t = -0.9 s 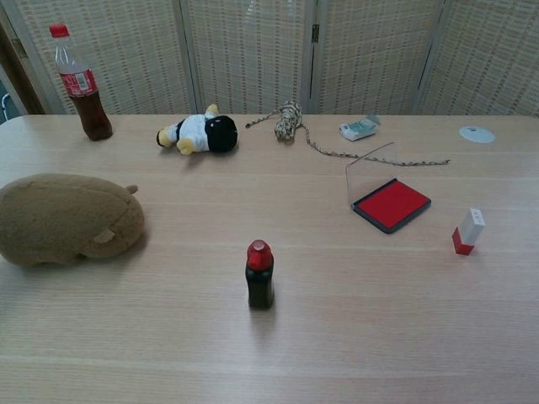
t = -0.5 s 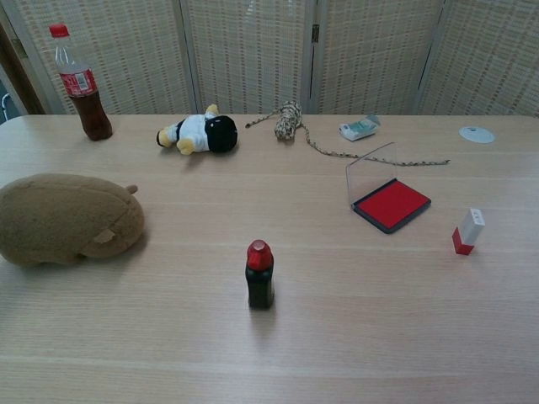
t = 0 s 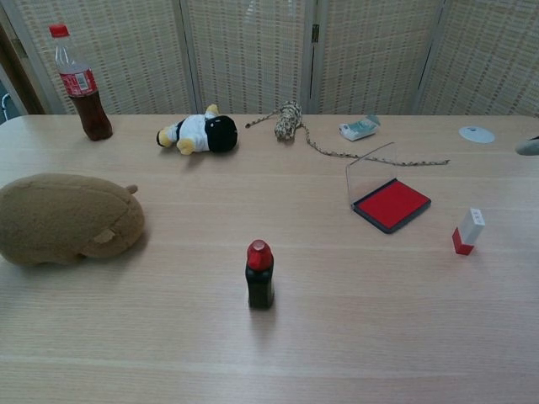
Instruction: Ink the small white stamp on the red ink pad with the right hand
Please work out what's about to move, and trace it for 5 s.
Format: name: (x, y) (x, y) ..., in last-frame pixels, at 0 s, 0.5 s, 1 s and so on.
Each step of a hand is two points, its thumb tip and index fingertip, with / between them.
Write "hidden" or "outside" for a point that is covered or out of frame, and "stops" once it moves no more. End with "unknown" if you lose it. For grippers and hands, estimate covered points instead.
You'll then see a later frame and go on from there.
small white stamp with red base: (467, 231) (467, 231) (467, 231) (467, 231) (467, 231) (467, 231) (468, 231) (467, 230) (464, 217) (449, 198) (418, 190)
right robot hand: (537, 223)/(517, 150) (537, 231)/(513, 175) (525, 233)/(502, 186) (500, 231)/(484, 188) (487, 235)/(473, 196) (475, 232)/(465, 203) (477, 235)/(467, 209) (477, 236)/(467, 211) (473, 223)/(464, 199) (458, 203)/(450, 179) (425, 193)/(420, 170)

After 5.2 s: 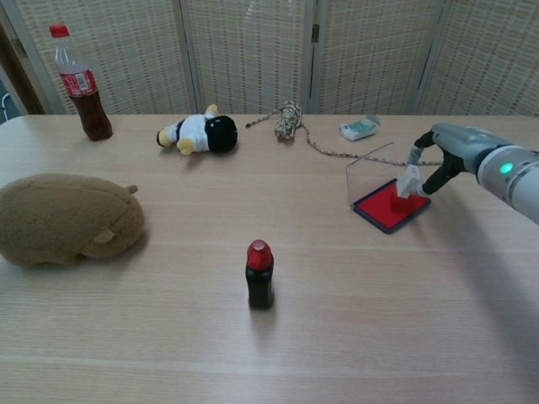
small white stamp with red base: (405, 187) (399, 176) (403, 188) (400, 191) (408, 184) (447, 199) (443, 237) stops
right robot hand: (412, 189)/(408, 167) (406, 178)/(402, 156) (408, 190)/(403, 168) (406, 196)/(402, 173) (415, 190)/(408, 166) (455, 205)/(447, 180) (451, 243)/(443, 219) (455, 246)/(446, 222) (456, 245)/(442, 213) (467, 239)/(439, 174) (499, 221)/(467, 141)

